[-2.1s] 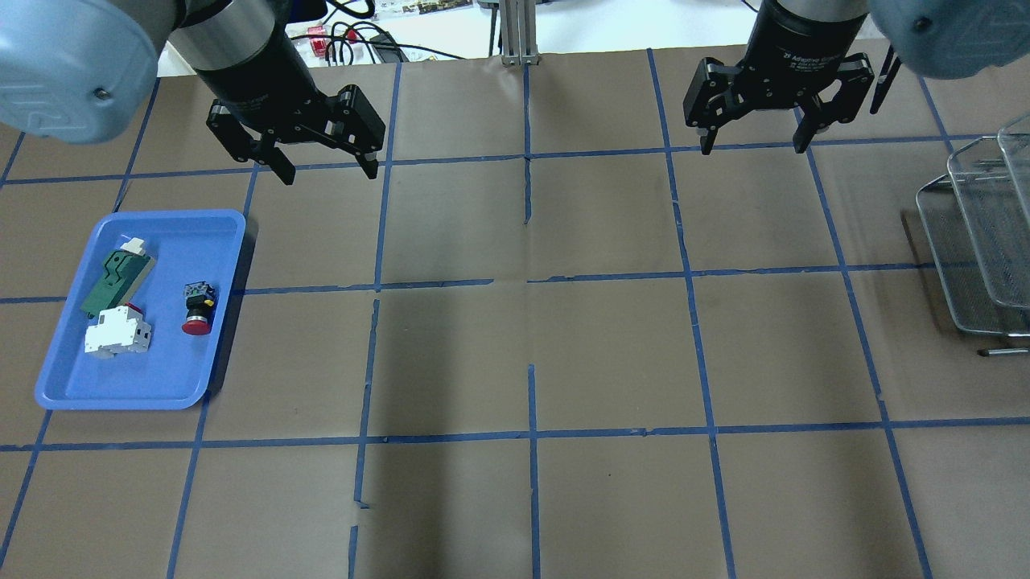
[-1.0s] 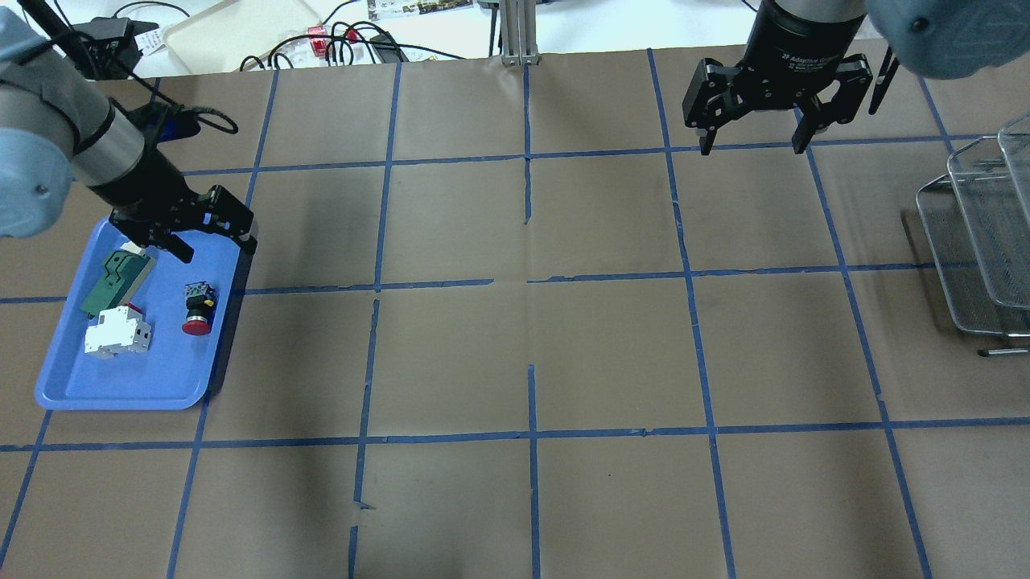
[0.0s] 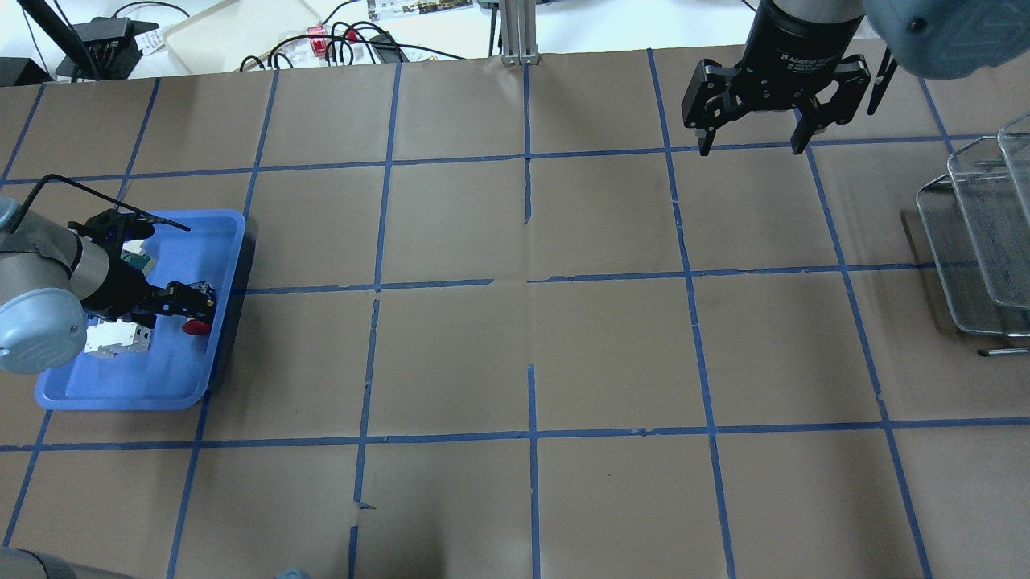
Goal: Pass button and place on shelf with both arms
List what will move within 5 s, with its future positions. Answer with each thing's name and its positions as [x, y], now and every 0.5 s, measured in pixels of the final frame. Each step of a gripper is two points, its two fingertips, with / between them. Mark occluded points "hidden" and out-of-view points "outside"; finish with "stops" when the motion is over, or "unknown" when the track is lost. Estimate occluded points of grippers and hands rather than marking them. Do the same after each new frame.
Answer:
red push button with black body: [198, 307] [198, 307] [198, 307] [197, 308] [202, 294] [224, 241] [245, 188] [296, 157] [386, 155] [476, 153] [518, 175]
robot's left gripper: [158, 322]/[210, 317] [159, 328]/[207, 324] [165, 335]/[207, 331] [171, 335]/[205, 332] [179, 334]/[201, 333] [167, 315]/[190, 315] [174, 226]/[196, 231] [287, 166]/[302, 181] [401, 147]/[406, 170] [471, 155]/[473, 181] [507, 180]/[507, 208]
robot's right gripper: [707, 153]/[793, 151] [707, 153]/[792, 152] [707, 153]/[792, 152] [707, 153]/[792, 152] [707, 153]/[792, 152] [709, 153]/[794, 152] [715, 148]/[801, 144] [707, 145]/[791, 144] [673, 154]/[750, 160] [658, 160]/[728, 158] [585, 189]/[651, 174]

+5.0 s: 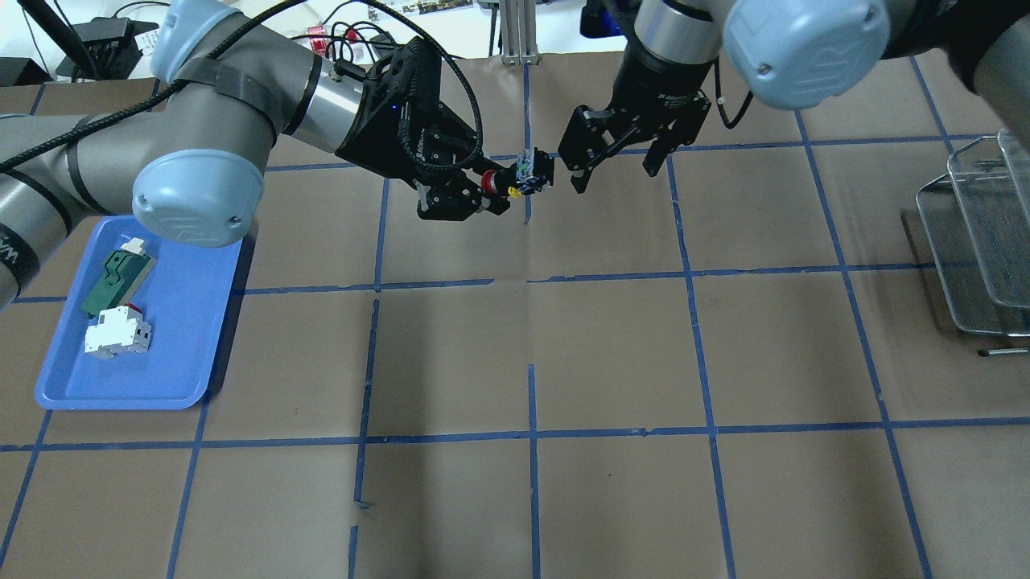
red push button with black body: [518, 175] [521, 179] [521, 179] [521, 179] [521, 179] [520, 179] [520, 179] [520, 180] [520, 182] [547, 176] [681, 137]
robot's left gripper: [507, 180]/[507, 208] [514, 185]/[515, 212] [511, 183]/[511, 211] [511, 183]/[511, 211] [510, 183]/[510, 211] [509, 182]/[509, 210] [509, 182]/[509, 210] [509, 182]/[509, 210] [504, 175]/[504, 216] [482, 162]/[486, 224] [417, 163]/[437, 221]
robot's right gripper: [585, 189]/[651, 174] [569, 199]/[623, 166] [584, 205]/[622, 156] [570, 227]/[595, 168] [550, 226]/[565, 159] [532, 219]/[539, 147] [526, 212]/[533, 141] [524, 210]/[529, 155] [523, 202]/[526, 171] [537, 199]/[541, 169] [683, 153]/[689, 126]

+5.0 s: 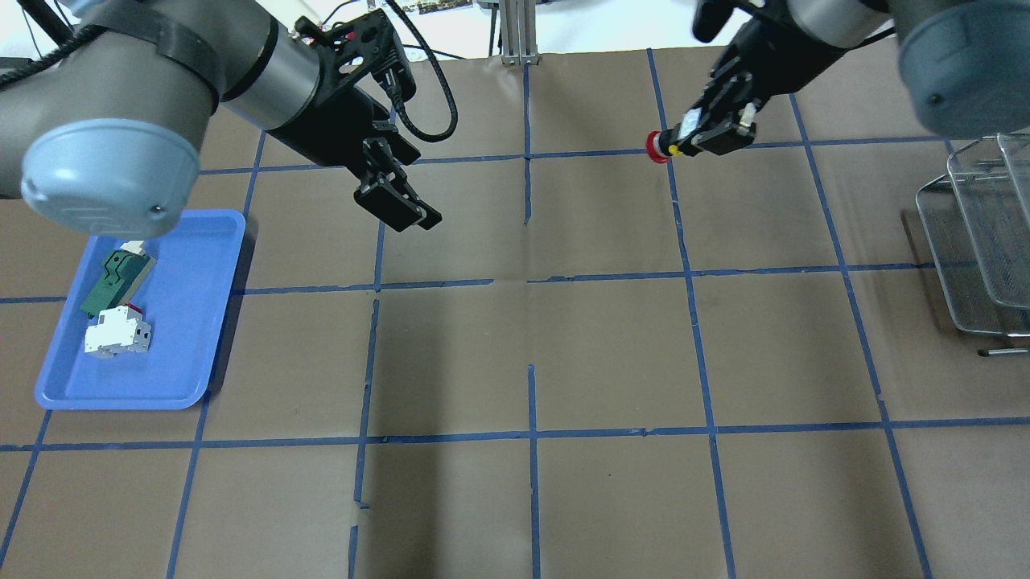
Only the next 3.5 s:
robot's left gripper: [417, 163]/[437, 221] [357, 147]/[388, 198] [337, 172]/[373, 221] [274, 162]/[328, 204] [247, 156]/[321, 172] [251, 159]/[333, 145] [254, 170]/[336, 157] [248, 166]/[331, 154]
robot's right gripper: [683, 153]/[689, 126] [928, 128]/[933, 100] outside outside outside outside [781, 167]/[847, 137] [674, 168]/[758, 154]

